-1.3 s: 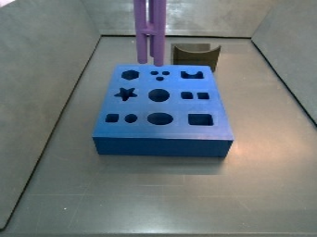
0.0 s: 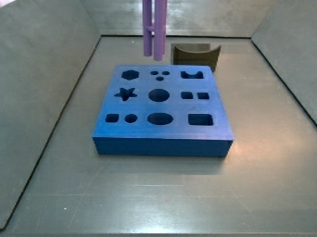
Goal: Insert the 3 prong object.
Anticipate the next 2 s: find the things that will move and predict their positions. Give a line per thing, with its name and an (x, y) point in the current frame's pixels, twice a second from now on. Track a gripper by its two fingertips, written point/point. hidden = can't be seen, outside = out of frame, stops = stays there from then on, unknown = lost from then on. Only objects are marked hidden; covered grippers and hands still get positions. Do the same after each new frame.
purple three-prong peg: (155, 22) (156, 29) (158, 34) (160, 38) (161, 43)
robot gripper: outside outside (143, 6)/(165, 15) (145, 16)/(169, 26) (147, 22)/(171, 33)

